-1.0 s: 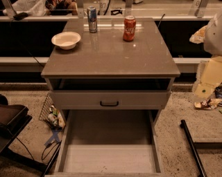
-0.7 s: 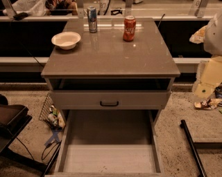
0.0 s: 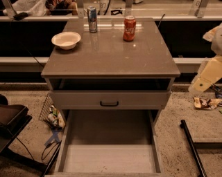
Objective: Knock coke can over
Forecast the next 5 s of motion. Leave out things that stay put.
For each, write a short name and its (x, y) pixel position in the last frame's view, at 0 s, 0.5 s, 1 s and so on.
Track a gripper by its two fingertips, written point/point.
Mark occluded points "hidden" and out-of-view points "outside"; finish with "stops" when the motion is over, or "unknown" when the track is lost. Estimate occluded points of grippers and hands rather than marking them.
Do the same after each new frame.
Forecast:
robot gripper: (193, 92)/(204, 37) (186, 83)/(210, 38) (178, 74)/(216, 38) (168, 66)/(207, 38) (162, 61)/(201, 34) (153, 54)/(189, 29) (137, 41)/(169, 20) (129, 36)/(156, 20) (121, 30)/(144, 19) (119, 30)/(139, 20) (117, 30)/(135, 21)

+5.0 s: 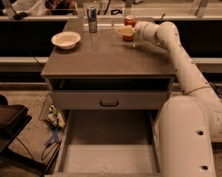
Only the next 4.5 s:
red coke can: (129, 29) (128, 29) (127, 29) (126, 28) (126, 25) (130, 27) (130, 33) (129, 41) (129, 43) (129, 43)
robot gripper: (117, 30)/(135, 21) (120, 29)/(126, 24) (120, 29)/(124, 24) (118, 29)/(123, 23) (118, 27)/(122, 22) (122, 30)/(126, 25) (123, 37)/(127, 31) (123, 46)/(127, 39) (123, 49)/(127, 42) (123, 49)/(127, 42)

